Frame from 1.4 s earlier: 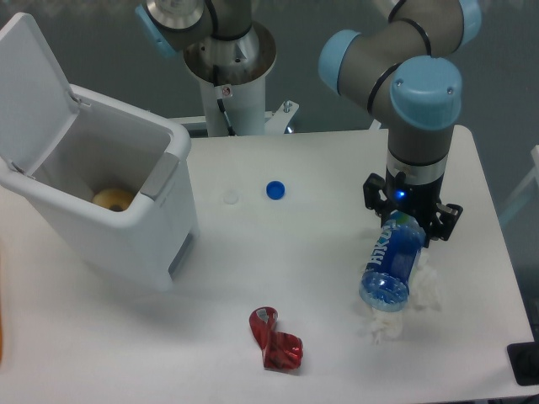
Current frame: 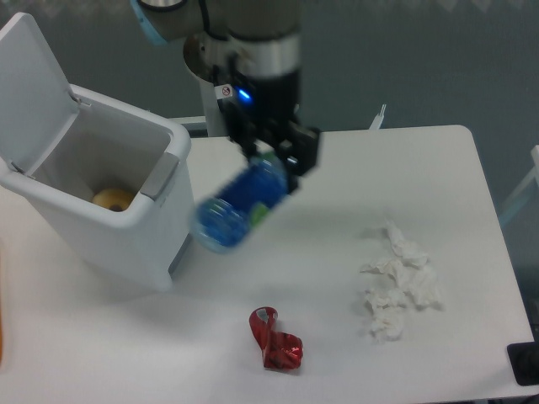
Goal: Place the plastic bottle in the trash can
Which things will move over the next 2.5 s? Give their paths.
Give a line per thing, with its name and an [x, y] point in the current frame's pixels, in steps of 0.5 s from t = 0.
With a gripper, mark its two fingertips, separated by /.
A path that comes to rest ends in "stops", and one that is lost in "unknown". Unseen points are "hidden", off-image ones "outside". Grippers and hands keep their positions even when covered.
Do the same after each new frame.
blue plastic bottle: [241, 203] [118, 170] [48, 180] [34, 183] [99, 179] [119, 201]
gripper: [277, 186]/[258, 176] [159, 156]/[138, 144] [77, 173]/[56, 160] [85, 177]/[59, 160] [96, 172]/[51, 143] [130, 161]/[81, 136]

